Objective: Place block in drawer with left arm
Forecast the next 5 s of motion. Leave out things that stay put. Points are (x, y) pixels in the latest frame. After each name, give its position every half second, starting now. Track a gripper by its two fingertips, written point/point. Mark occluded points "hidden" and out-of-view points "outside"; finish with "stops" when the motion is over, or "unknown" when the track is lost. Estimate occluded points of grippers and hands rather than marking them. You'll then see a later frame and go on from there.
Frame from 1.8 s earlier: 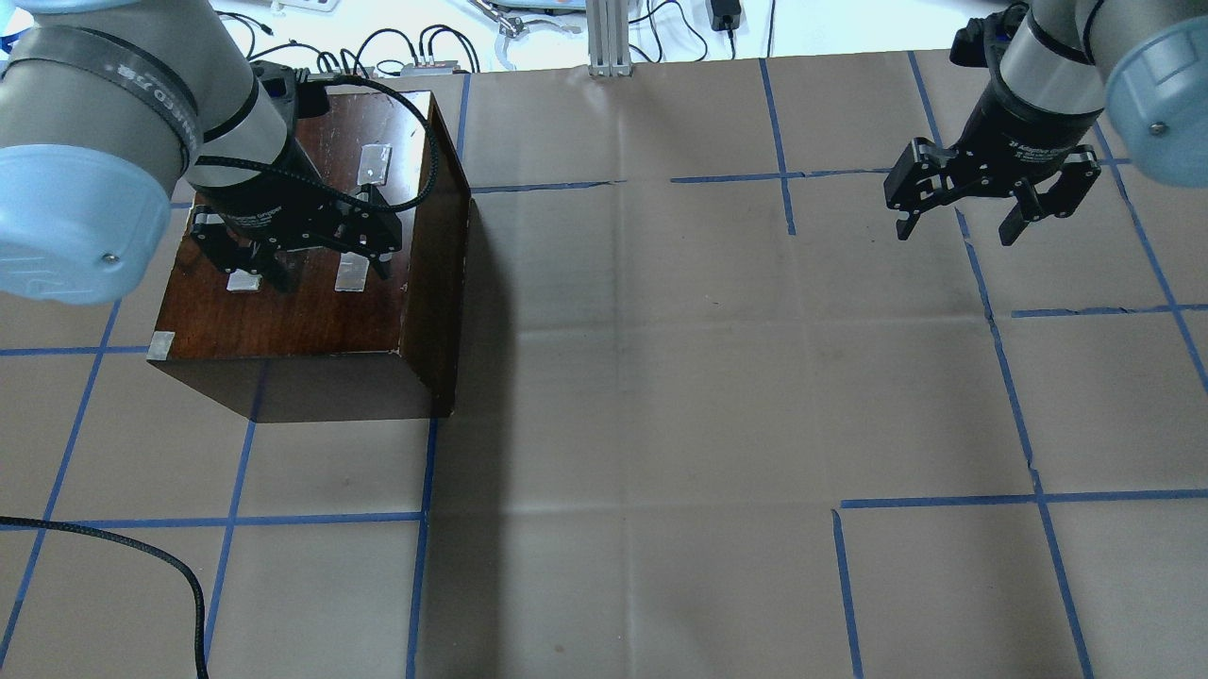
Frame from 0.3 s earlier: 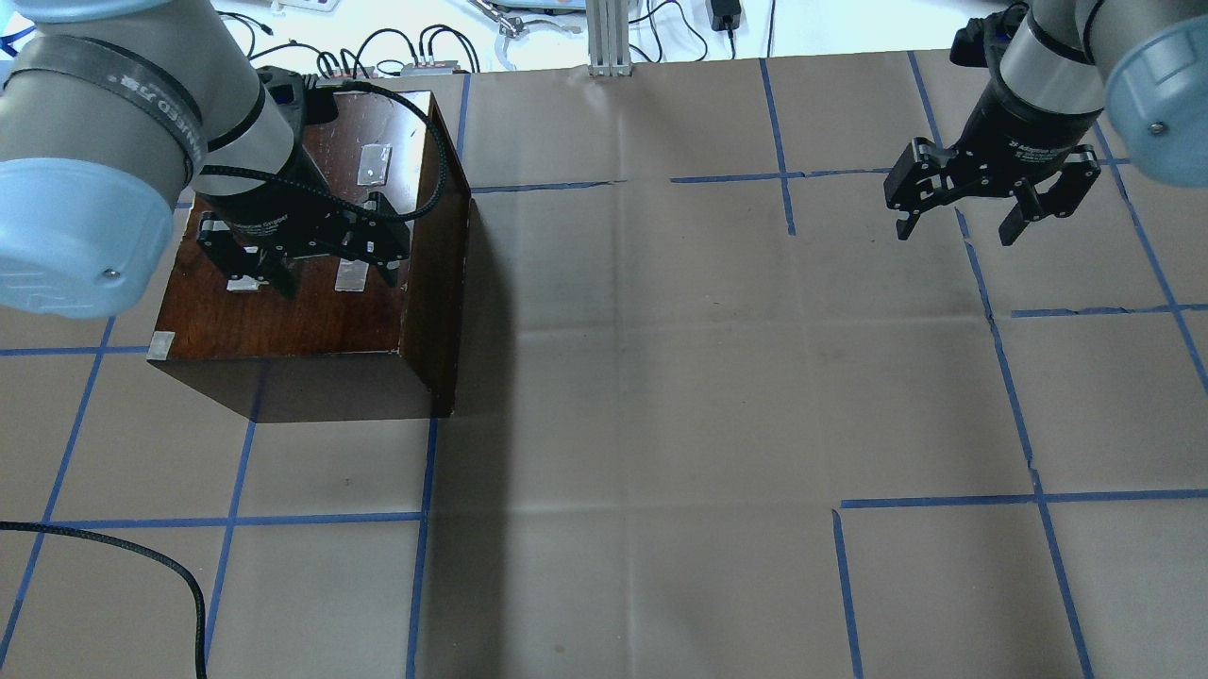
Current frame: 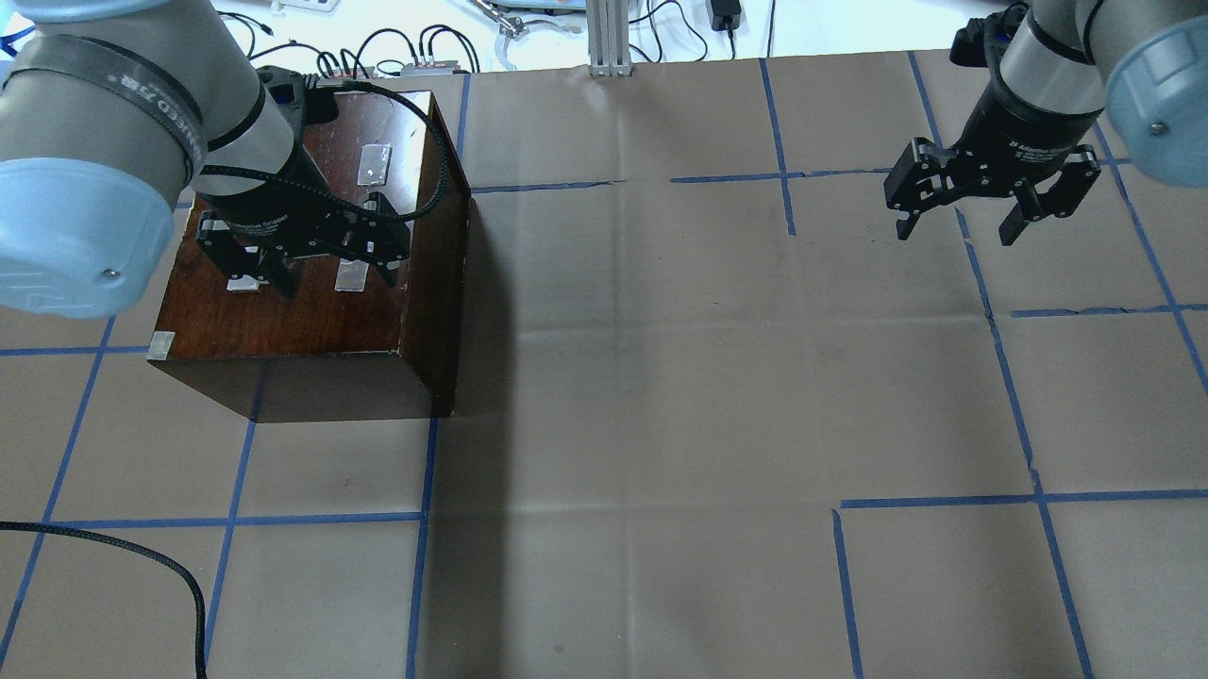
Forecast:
robot's left gripper: (297, 284)/(389, 277) (287, 275)/(379, 272) (220, 264)/(311, 260) (46, 302)/(135, 275) outside/(53, 260) outside/(61, 245) (60, 253)/(118, 229) (136, 239)/(183, 210) (159, 244)/(202, 215) (162, 249)/(205, 221) (158, 250)/(201, 225)

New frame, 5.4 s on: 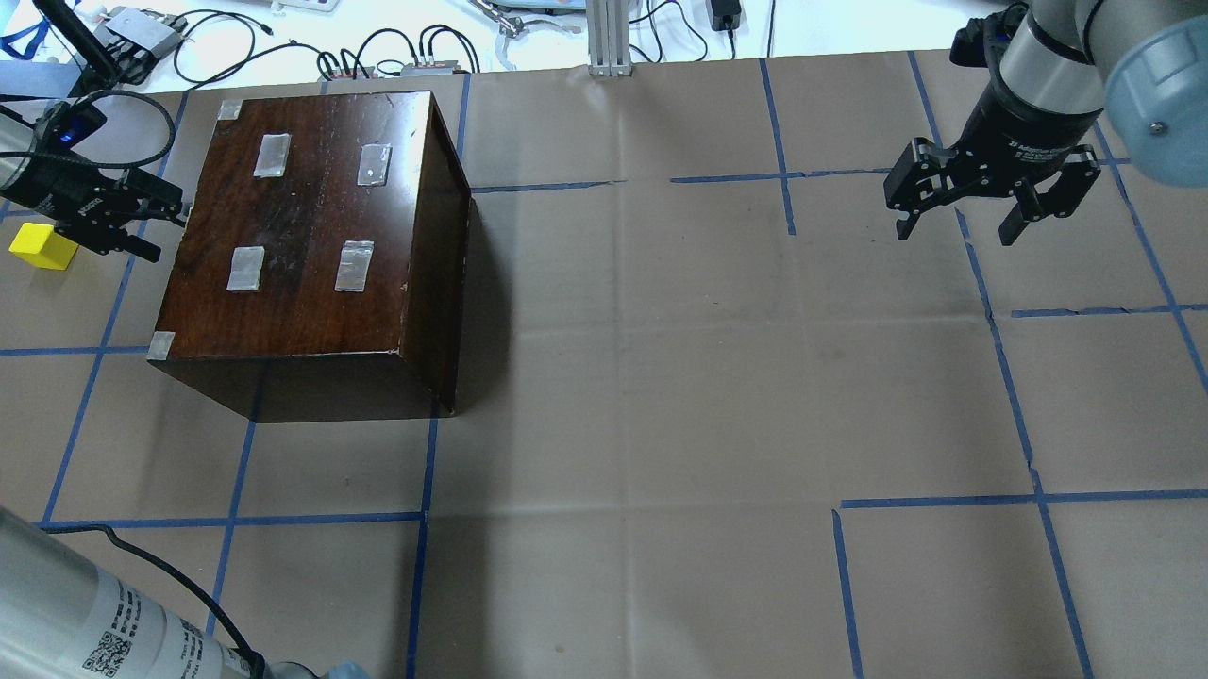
light wooden drawer: hidden hidden (255, 255) (235, 256) (210, 258) (194, 259) (179, 261) (167, 262) stops
robot's left gripper: (162, 254)/(204, 229) (159, 264)/(202, 240) (124, 277)/(174, 256) (93, 290)/(145, 269) (62, 293)/(115, 272) (41, 296)/(96, 276) (24, 305)/(79, 286) (13, 305)/(69, 287) (1, 299)/(58, 282) outside/(12, 251) outside/(15, 230)

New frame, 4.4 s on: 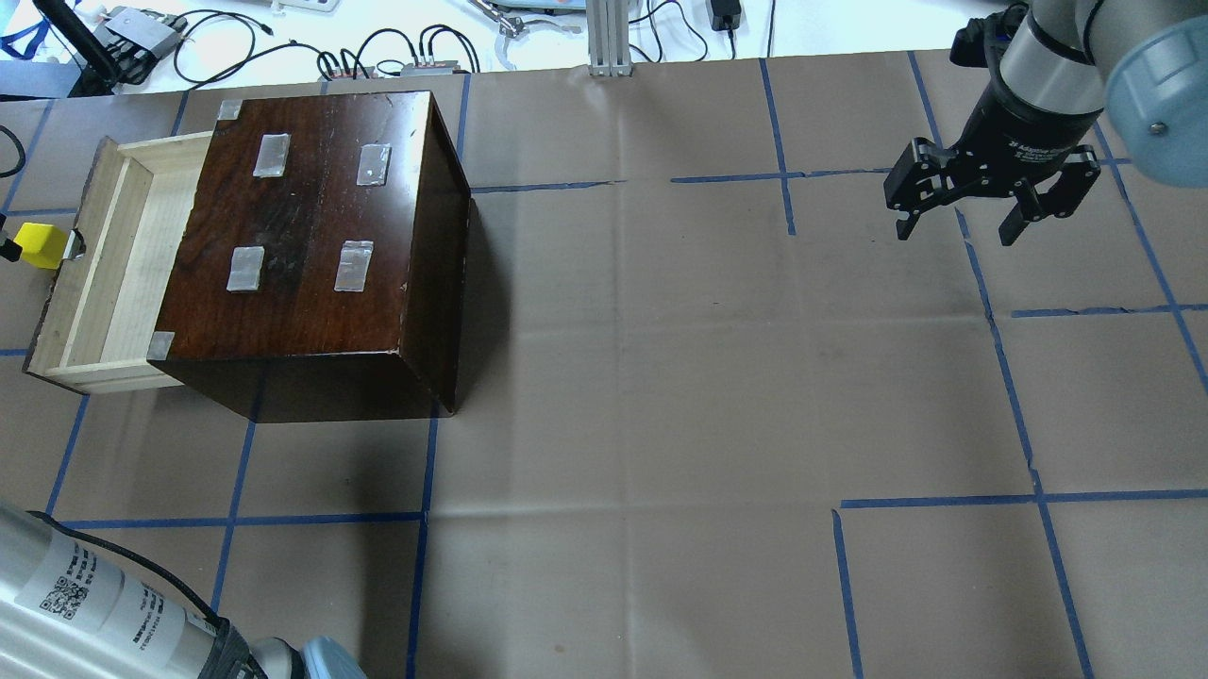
yellow block: (40, 245) (40, 245) (40, 245) (38, 246) (36, 245) hidden hidden (96, 238) (108, 245) (131, 259) (141, 263)
robot's left gripper: outside/(17, 255) outside/(12, 232) outside/(44, 235) (20, 240)/(68, 239) (31, 244)/(67, 244) outside/(25, 224) outside (41, 221)/(76, 219) (123, 258)/(157, 255) (138, 265)/(172, 261) (144, 265)/(178, 260)

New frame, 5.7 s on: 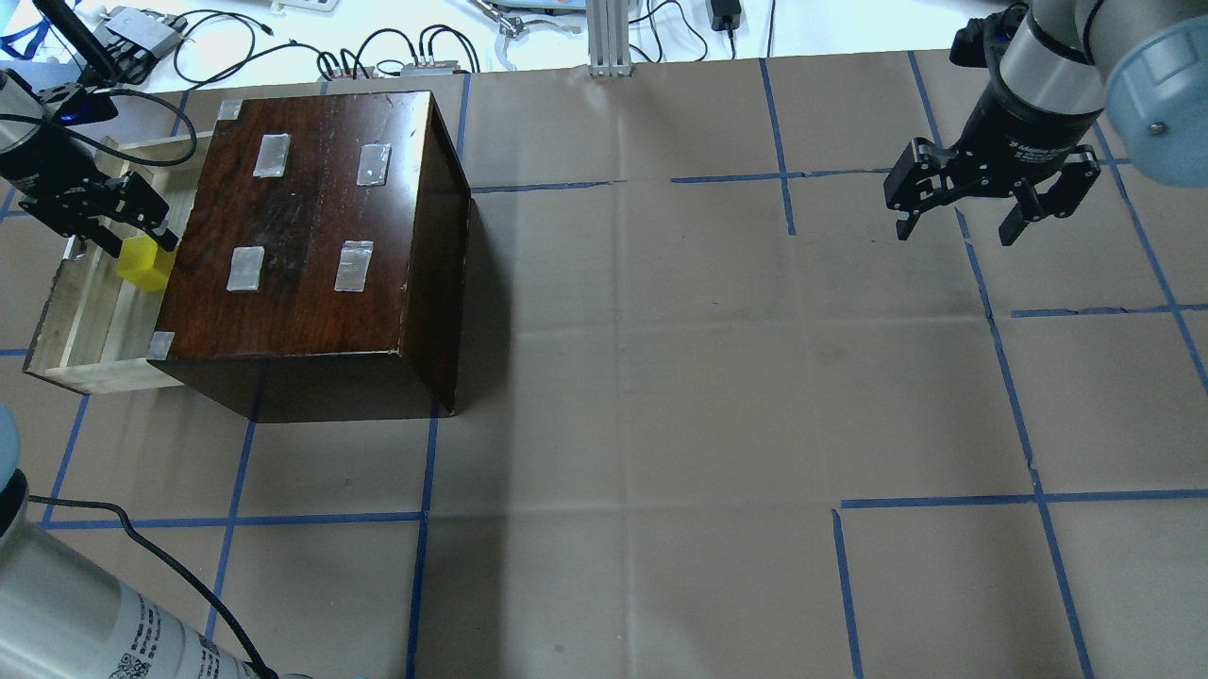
robot's left gripper: (125, 252)/(174, 246) (73, 207)/(136, 202) (100, 188)/(178, 181) (237, 219)/(325, 209) (299, 235)/(388, 231) stops

